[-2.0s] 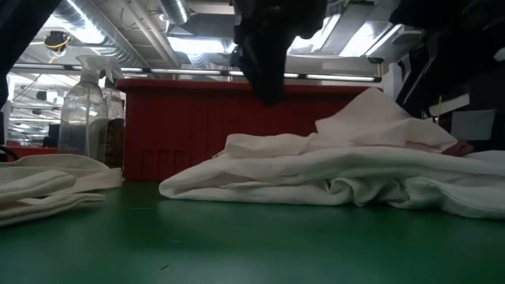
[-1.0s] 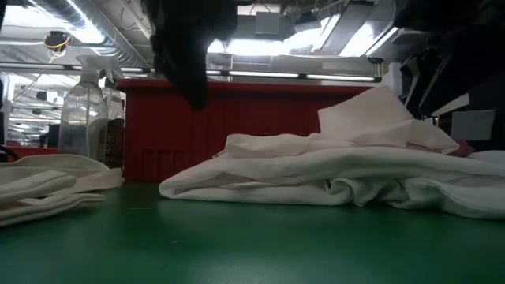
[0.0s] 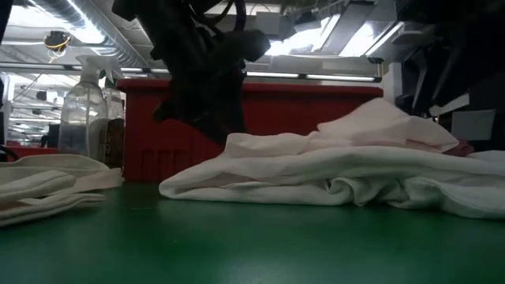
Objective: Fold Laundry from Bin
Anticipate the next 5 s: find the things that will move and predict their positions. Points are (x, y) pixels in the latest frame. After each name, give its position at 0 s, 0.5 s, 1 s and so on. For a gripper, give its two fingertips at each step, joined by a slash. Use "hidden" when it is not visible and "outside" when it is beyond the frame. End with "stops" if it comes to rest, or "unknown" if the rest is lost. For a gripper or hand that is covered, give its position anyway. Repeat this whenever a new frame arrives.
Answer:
pale pink cloth: (359, 133) (359, 133) (362, 133) (365, 133) (368, 133) (370, 132) (371, 131) (382, 125) (383, 112) (394, 104) (408, 112)
robot's left gripper: (231, 149)/(244, 142) (224, 167)/(239, 161) (239, 162)/(254, 153) (244, 161)/(248, 158) (251, 132)/(253, 131) (250, 134)/(256, 130) (252, 133)/(254, 131) (320, 54)/(320, 54) (341, 42)/(341, 42) (370, 45)/(370, 45) (421, 80)/(422, 80)
robot's right gripper: (439, 97)/(421, 105) (428, 61)/(410, 73) (428, 60)/(409, 72) (428, 60)/(409, 72) (428, 60)/(409, 72) (428, 60)/(409, 72) (428, 60)/(409, 72) (428, 59)/(408, 71) (426, 47)/(406, 59) (421, 16)/(403, 33) (429, 17)/(410, 34)

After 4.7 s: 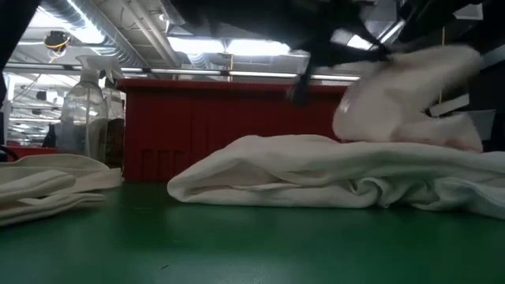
pale pink cloth: (402, 103) (414, 120) (420, 126) (424, 126) (422, 127) (422, 129) (422, 131) (422, 133) (419, 129) (419, 130) (422, 136)
robot's left gripper: (398, 56)/(398, 55) (419, 104)/(420, 103) (415, 107)/(430, 90) (439, 79)/(456, 58) (422, 52)/(432, 37) (423, 71)/(436, 58) (397, 123)/(410, 119) (389, 156)/(401, 154) (401, 95)/(414, 86) (376, 100)/(386, 95) (361, 138)/(370, 135)
robot's right gripper: (424, 16)/(406, 33) (429, 18)/(410, 35) (429, 18)/(410, 35) (434, 16)/(413, 34) (443, 12)/(420, 32) outside/(462, 59) outside/(472, 115) outside/(483, 158) outside/(496, 109) (434, 96)/(417, 87) (428, 139)/(414, 127)

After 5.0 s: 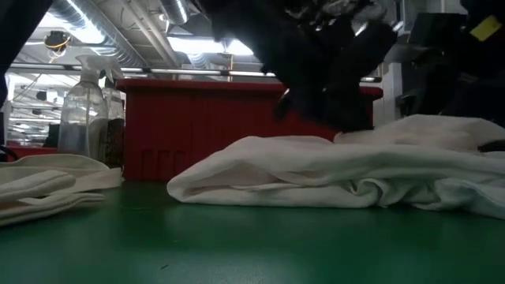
robot's left gripper: (362, 135)/(372, 132) (365, 105)/(374, 100) (384, 88)/(396, 82) (378, 141)/(390, 140) (376, 74)/(387, 68) outside outside outside (237, 2)/outside (188, 62)/(204, 61) (186, 80)/(201, 80)
robot's right gripper: (429, 139)/(414, 127) (439, 116)/(420, 108) outside/(461, 64) outside/(478, 131) outside/(474, 70) outside/(468, 21) stops

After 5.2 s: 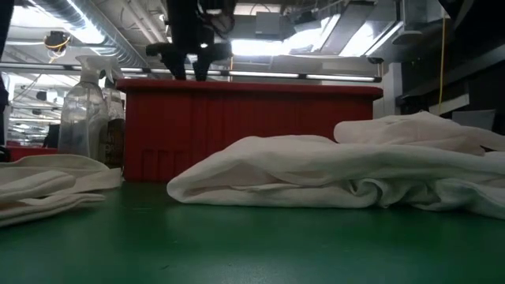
blue plaid cloth: hidden hidden (207, 99) (203, 75) (222, 57) (199, 64) (199, 74) (242, 79) (267, 78) (267, 77) (272, 74)
robot's left gripper: (187, 92)/(202, 93) (194, 107)/(203, 108) (208, 93)/(208, 93) outside outside outside outside outside outside outside outside
robot's right gripper: outside/(467, 21) outside/(465, 21) outside/(465, 21) outside/(465, 21) outside/(437, 5) outside outside outside outside outside outside

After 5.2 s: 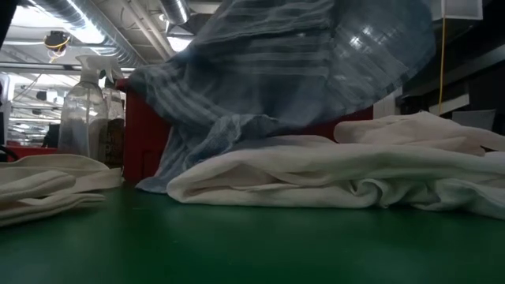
blue plaid cloth: (276, 73) (284, 79) (290, 80) (289, 85) (282, 92) (273, 110) (276, 113) (276, 113) (276, 113) (276, 114) (281, 111)
robot's right gripper: outside outside outside outside outside (462, 41)/(446, 41) outside (354, 9)/(345, 16) (298, 126)/(297, 121) (292, 139)/(292, 135) (294, 131)/(294, 131)

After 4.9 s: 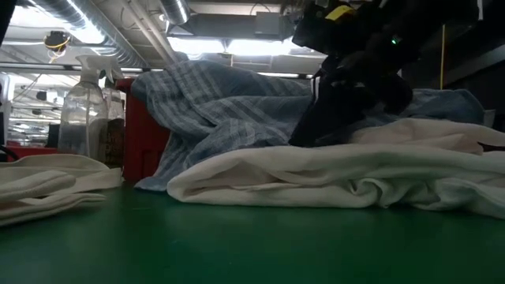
blue plaid cloth: (276, 115) (300, 95) (324, 76) (325, 68) (328, 69) (328, 69) (328, 69) (328, 69) (320, 66) (309, 63) (300, 59)
robot's left gripper: outside outside outside outside (249, 16)/(249, 13) (247, 35)/(248, 35) (238, 56)/(240, 57) (234, 65)/(236, 65) (236, 63)/(236, 63) (222, 15)/(222, 15) outside
robot's right gripper: (293, 138)/(293, 137) (322, 15)/(322, 15) outside outside outside outside outside outside outside outside outside

